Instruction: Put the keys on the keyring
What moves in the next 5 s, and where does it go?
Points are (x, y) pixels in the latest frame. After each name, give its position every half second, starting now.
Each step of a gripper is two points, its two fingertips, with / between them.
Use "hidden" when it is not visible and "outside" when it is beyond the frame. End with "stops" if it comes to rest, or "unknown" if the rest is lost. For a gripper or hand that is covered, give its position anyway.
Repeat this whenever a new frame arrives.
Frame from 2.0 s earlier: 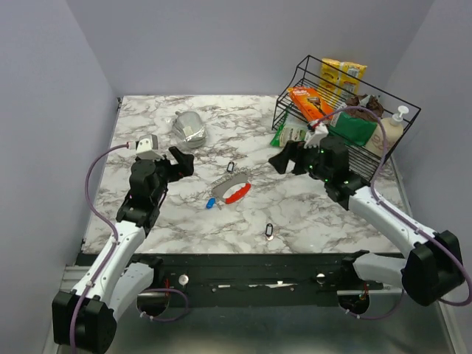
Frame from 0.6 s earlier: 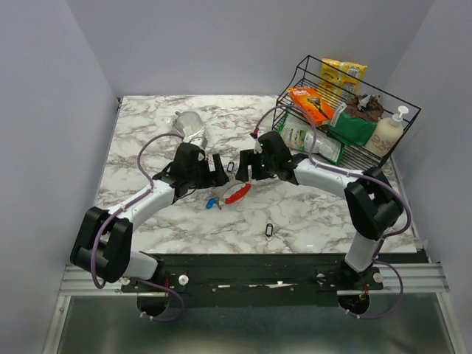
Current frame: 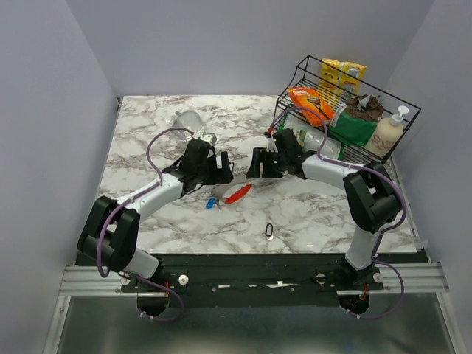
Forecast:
robot's left gripper: (211, 177)/(232, 176) (197, 182)/(214, 179) (201, 186)/(216, 182) (202, 187)/(218, 184) (201, 188)/(218, 185) (199, 187)/(209, 185) (199, 189)/(206, 187) (200, 189)/(206, 188) (202, 188)/(209, 186) (176, 173)/(194, 165) (167, 176)/(186, 167)
robot's right gripper: (247, 176)/(261, 177) (246, 182)/(258, 181) (239, 181)/(239, 181) (234, 185)/(234, 185) (231, 193)/(231, 193) (233, 193)/(233, 193) (234, 195)/(234, 195) (236, 189)/(236, 189) (229, 188)/(233, 186) (209, 196)/(217, 190) (207, 201)/(215, 196)

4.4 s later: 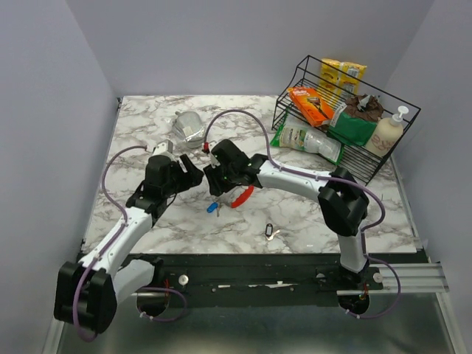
metal keyring holder with red handle: (235, 190) (235, 191) (235, 192) (234, 192) (233, 195) (242, 190) stops
key with blue tag: (213, 208) (213, 208) (213, 208) (217, 208) (221, 213) (235, 210) stops
robot's left gripper: (186, 177)/(202, 172) (166, 174)/(186, 165) (168, 179)/(188, 170) (168, 180)/(188, 170) (169, 183)/(188, 174) (174, 184)/(194, 175) (184, 188)/(202, 181) (193, 187)/(209, 182) (217, 201)/(226, 199) (229, 198)/(232, 197) (226, 199)/(229, 198)
robot's right gripper: (211, 193)/(219, 188) (206, 199)/(215, 194) (208, 202)/(213, 198) (214, 201)/(214, 201) (220, 205)/(220, 205) (234, 204)/(234, 204) (232, 204)/(239, 202) (232, 198)/(240, 195) (247, 185)/(255, 183) (250, 190)/(258, 189) (249, 190)/(257, 188)

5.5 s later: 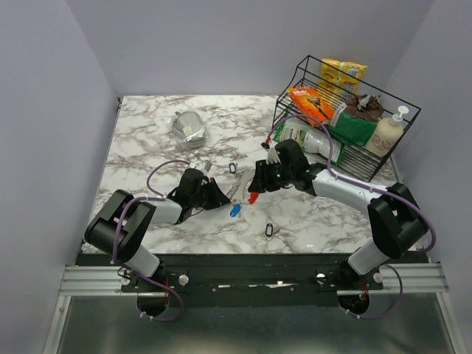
metal keyring holder with red handle: (244, 187) (240, 188) (232, 193) (227, 196) (236, 204) (238, 210) (239, 212) (235, 209) (239, 208) (249, 215) (247, 215)
key with blue tag: (235, 210) (233, 204) (226, 191) (222, 194) (232, 204) (236, 208) (237, 212) (233, 208) (240, 206) (246, 214) (244, 212)
key with black tag: (232, 168) (232, 172) (230, 183) (228, 189) (238, 199) (247, 205) (240, 206) (239, 203) (251, 206) (250, 209) (251, 210)
robot's left gripper: (229, 200)/(230, 200) (228, 193)/(228, 193) (223, 171)/(223, 171) (226, 176)/(226, 176) (235, 187)/(235, 187) (239, 191)/(239, 191) (238, 192)/(238, 192) (236, 188)/(238, 194) (236, 186)/(239, 197) (243, 191)/(244, 194) (244, 194)/(244, 196)
robot's right gripper: (249, 190)/(256, 188) (248, 188)/(257, 186) (246, 181)/(260, 174) (245, 180)/(249, 160) (243, 184)/(242, 173) (239, 192)/(238, 186) (239, 191)/(239, 191) (240, 189)/(240, 189) (246, 191)/(246, 191) (249, 194)/(249, 194) (249, 194)/(249, 194)

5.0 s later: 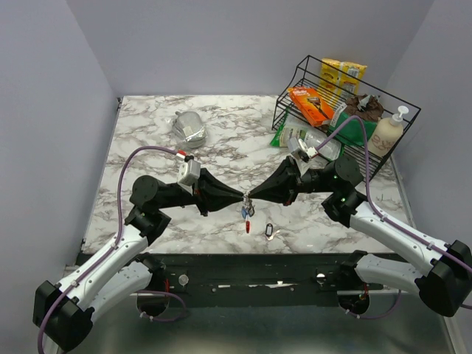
key with black tag: (251, 210) (251, 210) (260, 211) (253, 210) (249, 211) (250, 214) (247, 221) (243, 221) (241, 221) (234, 214) (231, 215)
robot's left gripper: (244, 194)/(244, 196) (246, 197)/(246, 199) (247, 197)/(247, 197) (247, 196)/(247, 196) (248, 195)/(248, 195) (249, 191)/(250, 196) (249, 193)/(249, 193) (246, 195)/(246, 195) (243, 196)/(243, 196) (237, 194)/(237, 194) (234, 201)/(234, 201)
robot's right gripper: (249, 194)/(249, 194) (249, 194)/(249, 194) (249, 194)/(249, 194) (249, 194)/(249, 194) (249, 195)/(249, 195) (249, 194)/(249, 194) (249, 192)/(249, 192) (248, 193)/(248, 193) (254, 195)/(255, 173) (256, 187)/(264, 169) (253, 190)/(261, 172)

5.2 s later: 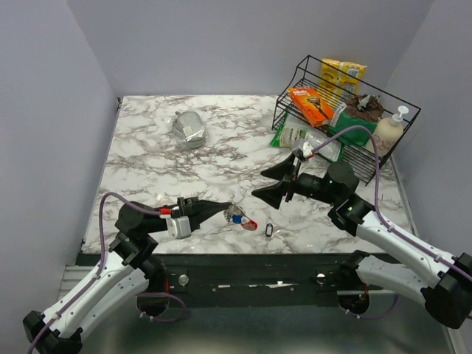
metal keyring holder with red handle: (240, 217) (244, 214) (249, 211) (242, 205) (238, 203) (235, 202) (235, 202) (235, 201) (234, 201) (233, 201) (230, 202)
key with blue tag: (236, 219) (240, 214) (245, 208) (238, 202) (234, 200) (232, 199) (231, 199) (231, 199) (231, 198) (229, 199) (227, 200)
key with black tag: (230, 215) (233, 216) (236, 217) (228, 216) (225, 213) (223, 212) (222, 211) (222, 211) (222, 211) (220, 210) (217, 211)
robot's left gripper: (232, 204)/(232, 204) (236, 203)/(236, 203) (239, 194)/(239, 194) (232, 190)/(232, 190) (226, 188)/(226, 188) (224, 189)/(224, 189) (224, 188)/(224, 188) (224, 188)/(224, 188) (224, 188)/(224, 188) (223, 188)/(223, 188) (219, 189)/(219, 189)
robot's right gripper: (252, 192)/(260, 174) (252, 192)/(261, 175) (255, 191)/(266, 175) (266, 203)/(279, 196) (271, 228)/(283, 224) (268, 232)/(275, 229) (265, 233)/(269, 230) (266, 233)/(267, 232) (266, 233)/(267, 233) (267, 233)/(267, 233) (265, 222)/(265, 222)

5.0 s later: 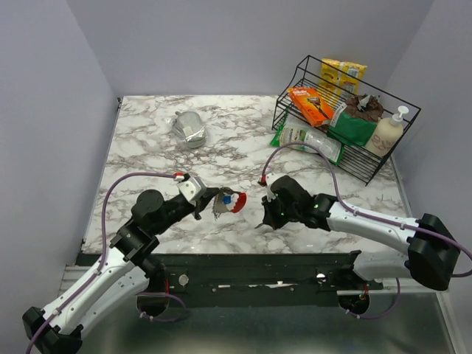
metal keyring holder with red handle: (229, 202) (231, 204) (233, 207) (239, 209) (246, 212) (247, 211) (245, 210) (240, 201) (239, 196) stops
key with blue tag: (226, 200) (229, 202) (233, 204) (239, 207) (245, 210) (245, 210) (243, 208) (239, 199) (239, 193) (243, 195) hidden
key with black tag: (217, 211) (218, 212) (220, 213) (226, 215) (234, 217) (234, 217) (232, 215) (227, 208) (227, 203) stops
key with black tag: (263, 223) (264, 211) (265, 199) (261, 194) (257, 190) (257, 188) (258, 187) (255, 187) (242, 197) stops
robot's left gripper: (219, 189)/(219, 189) (220, 190)/(220, 190) (226, 193)/(226, 193) (234, 196)/(234, 196) (240, 198)/(240, 198) (241, 198)/(241, 198) (240, 198)/(240, 198) (232, 186)/(232, 186) stops
robot's right gripper: (264, 221)/(264, 221) (260, 200)/(260, 200) (264, 193)/(264, 193) (263, 187)/(263, 187) (257, 186)/(257, 186) (252, 186)/(252, 186) (253, 186)/(253, 186) (254, 181)/(254, 181) (241, 197)/(241, 197) (240, 187)/(240, 187) (243, 183)/(243, 183)

